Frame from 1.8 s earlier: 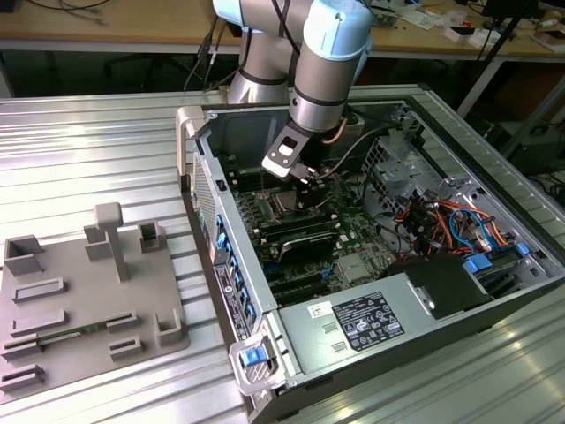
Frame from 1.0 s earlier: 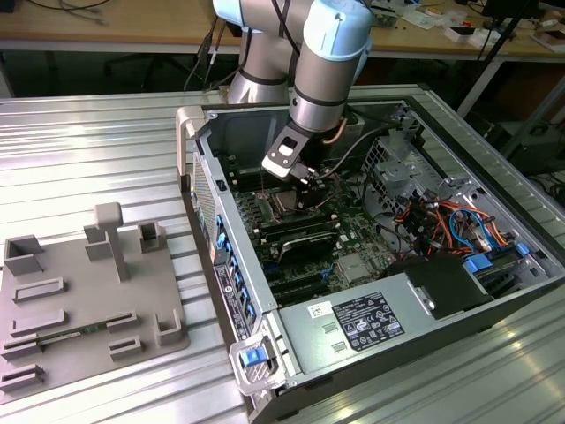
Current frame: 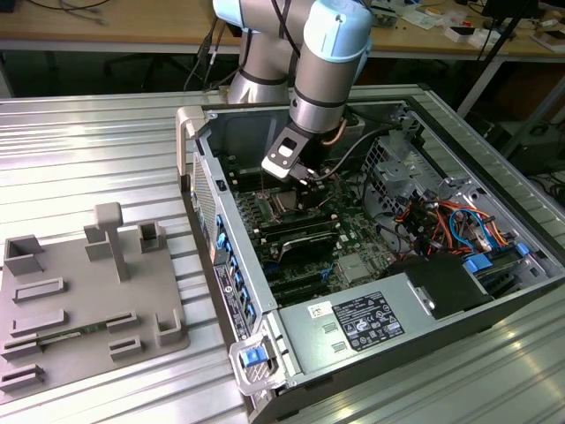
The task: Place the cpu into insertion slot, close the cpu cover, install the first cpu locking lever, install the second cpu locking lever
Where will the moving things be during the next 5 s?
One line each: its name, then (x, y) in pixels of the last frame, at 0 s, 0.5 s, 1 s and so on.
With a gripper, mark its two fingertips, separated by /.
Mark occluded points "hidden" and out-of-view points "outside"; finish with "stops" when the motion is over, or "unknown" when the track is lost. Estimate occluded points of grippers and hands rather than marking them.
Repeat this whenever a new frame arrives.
gripper: (302, 207)/(289, 187) (302, 207)/(290, 187) (302, 207)/(290, 187) (302, 207)/(290, 187) (303, 205)/(290, 184) (303, 202)/(291, 182) (303, 200)/(292, 183) (299, 196)/(295, 188) (297, 192)/(297, 192) stops

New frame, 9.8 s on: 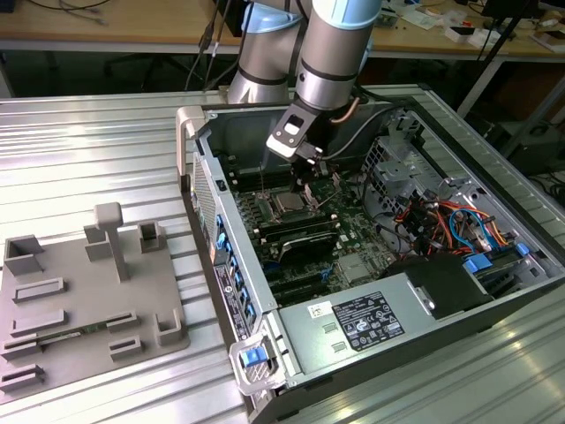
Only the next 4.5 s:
gripper: (299, 185)/(299, 185) (300, 182)/(300, 182) (301, 182)/(301, 181) (306, 181)/(306, 181) (312, 180)/(312, 180) (313, 179)/(313, 179) (316, 177)/(316, 177) (320, 175)/(320, 175) (326, 173)/(325, 172) (334, 169)/(334, 169)

